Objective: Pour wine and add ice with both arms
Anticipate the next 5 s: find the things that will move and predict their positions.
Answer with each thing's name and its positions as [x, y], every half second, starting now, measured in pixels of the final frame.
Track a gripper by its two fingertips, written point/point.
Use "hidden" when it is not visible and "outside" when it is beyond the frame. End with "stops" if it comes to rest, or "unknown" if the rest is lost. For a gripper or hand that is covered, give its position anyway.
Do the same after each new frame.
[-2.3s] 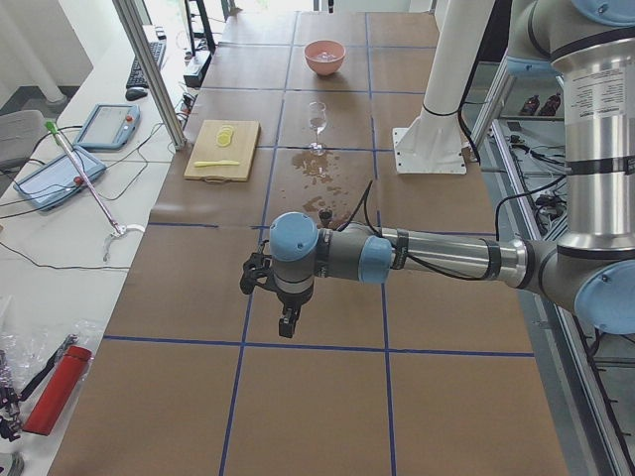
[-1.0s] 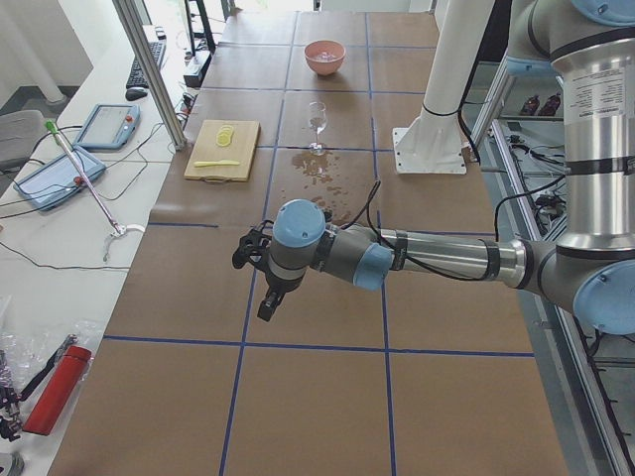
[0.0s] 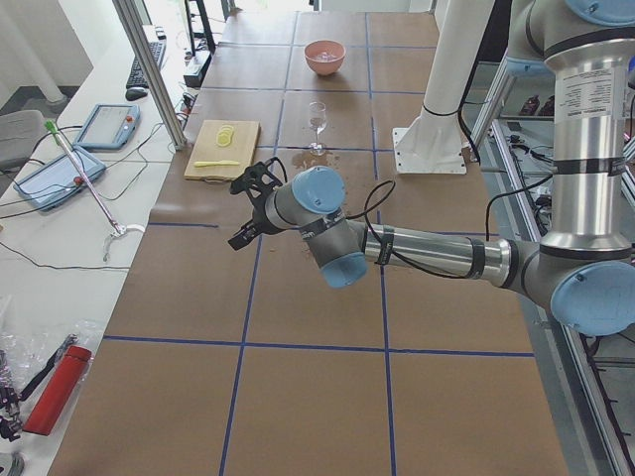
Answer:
robot's left gripper: [234, 241]/[260, 218] [246, 213]/[266, 191] [275, 208]/[292, 186] [299, 211]/[310, 189] [315, 216]/[324, 195] [320, 221]/[327, 200] [319, 228]/[327, 207] [319, 234]/[326, 213] [318, 238]/[324, 220] stops

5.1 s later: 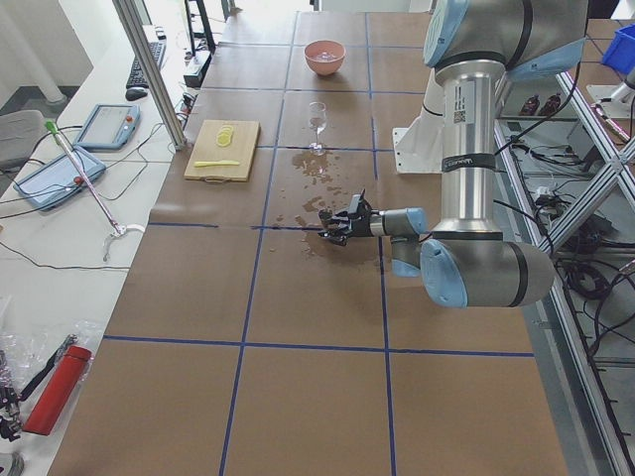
small metal jigger: [325, 225] [325, 225] [325, 225] [324, 222] [325, 213] [327, 193] [321, 168] [316, 143] [312, 124] [315, 121] [317, 118]
robot's left gripper: [319, 233]/[323, 223] [320, 233]/[324, 222] [320, 230]/[322, 223] [320, 227]/[321, 222] [319, 218]/[321, 213] [324, 195]/[327, 192] [327, 167]/[332, 165] [317, 149]/[322, 148] [307, 124]/[313, 122] [309, 116]/[315, 115] [316, 120]/[321, 119]

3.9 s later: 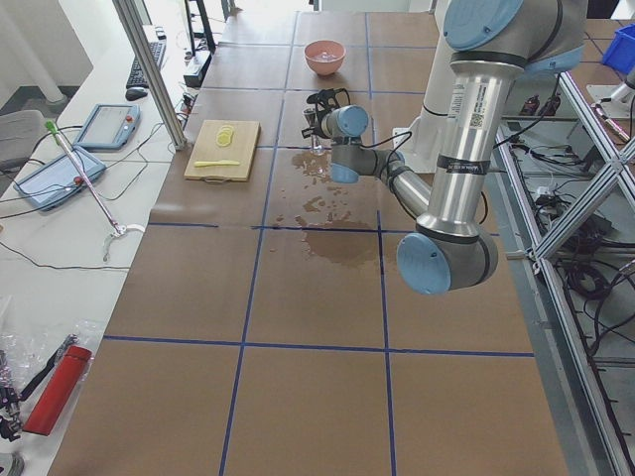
small metal jigger: [312, 125] [314, 122] [317, 119] [319, 117] [323, 116] [327, 115] [328, 115] stops
robot's left gripper: [309, 131]/[314, 129] [307, 116]/[312, 115] [315, 119]/[320, 118] [319, 117]/[324, 116] [324, 117]/[329, 116] [326, 120]/[331, 119] stops

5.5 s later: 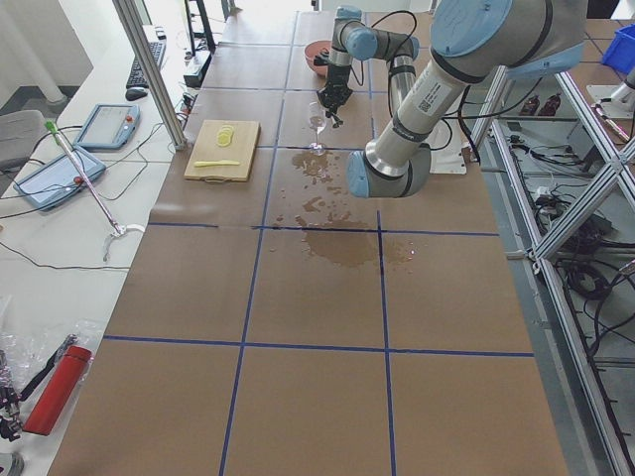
small metal jigger: [333, 117] [334, 113] [334, 113] [334, 113] [333, 113] [329, 113] [325, 113] [313, 125] [303, 141] [299, 165] [295, 190]
robot's left gripper: [329, 118]/[333, 118] [329, 114]/[334, 113] [329, 113]/[334, 113] [329, 114]/[334, 114] [329, 114]/[334, 114] [328, 114]/[333, 114] [319, 115]/[324, 115] [303, 127]/[308, 127] [298, 144]/[302, 142] [292, 166]/[296, 164] [288, 198]/[292, 194]

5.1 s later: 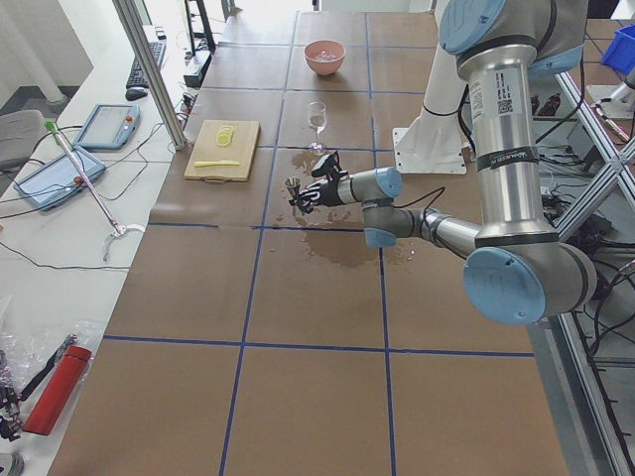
small metal jigger: [295, 195] [301, 204] [306, 212] [312, 221] [315, 223] stops
robot's left gripper: [290, 202]/[293, 198] [303, 220]/[305, 216] [307, 222]/[308, 217] [308, 226]/[309, 222] [311, 228]/[312, 223] [312, 229]/[313, 224] [311, 231]/[314, 223] [310, 231]/[314, 218] [307, 228]/[313, 206] [306, 217]/[312, 194] [296, 205]/[307, 186]

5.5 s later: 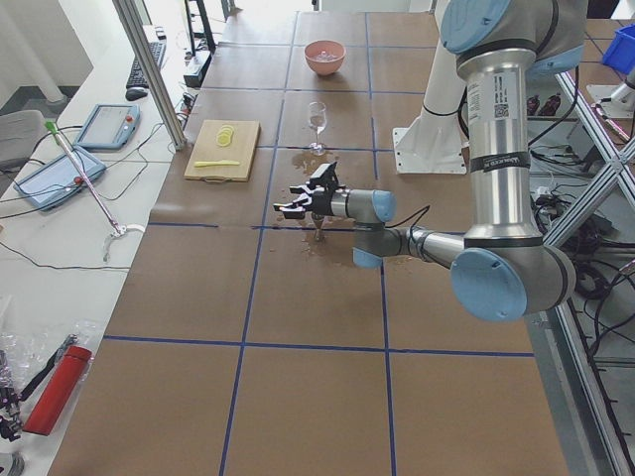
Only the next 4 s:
robot's left gripper: [252, 212]/[270, 199] [219, 245]/[243, 229] [228, 302]/[245, 273] [269, 345]/[273, 310] [306, 345]/[305, 310] [303, 337]/[305, 302] [297, 335]/[303, 300] stops
robot's right gripper: [314, 4]/outside [314, 4]/outside [314, 5]/outside [314, 5]/outside [314, 5]/outside [314, 4]/outside [313, 14]/[312, 8] [319, 34]/[318, 27] [323, 46]/[322, 40]

